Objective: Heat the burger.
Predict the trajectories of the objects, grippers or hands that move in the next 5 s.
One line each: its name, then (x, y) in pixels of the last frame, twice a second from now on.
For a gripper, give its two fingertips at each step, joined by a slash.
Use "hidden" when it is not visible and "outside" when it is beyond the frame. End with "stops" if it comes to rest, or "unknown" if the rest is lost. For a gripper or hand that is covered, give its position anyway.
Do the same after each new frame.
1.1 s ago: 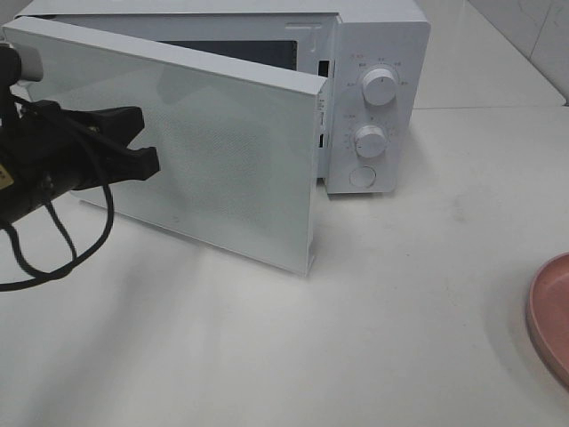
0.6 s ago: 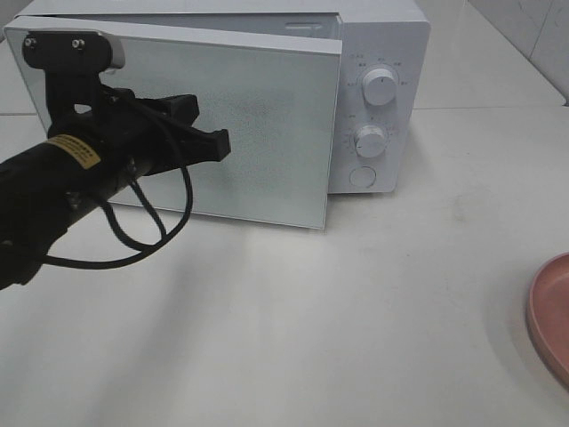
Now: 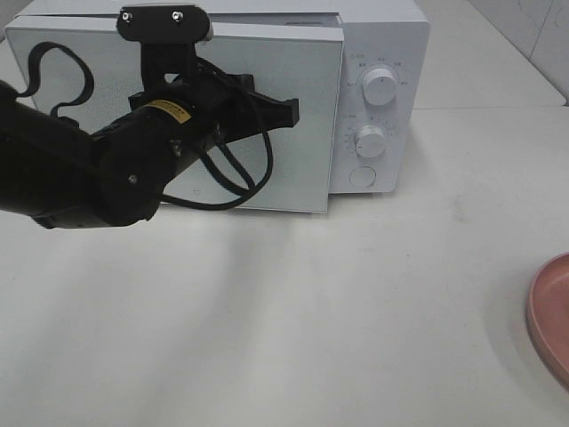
black robot gripper: (297, 111)/(252, 84) (336, 109)/(289, 81) (353, 113)/(305, 85) (342, 161)/(305, 130) (288, 210)/(271, 174) (212, 242)/(182, 189) outside outside outside outside outside

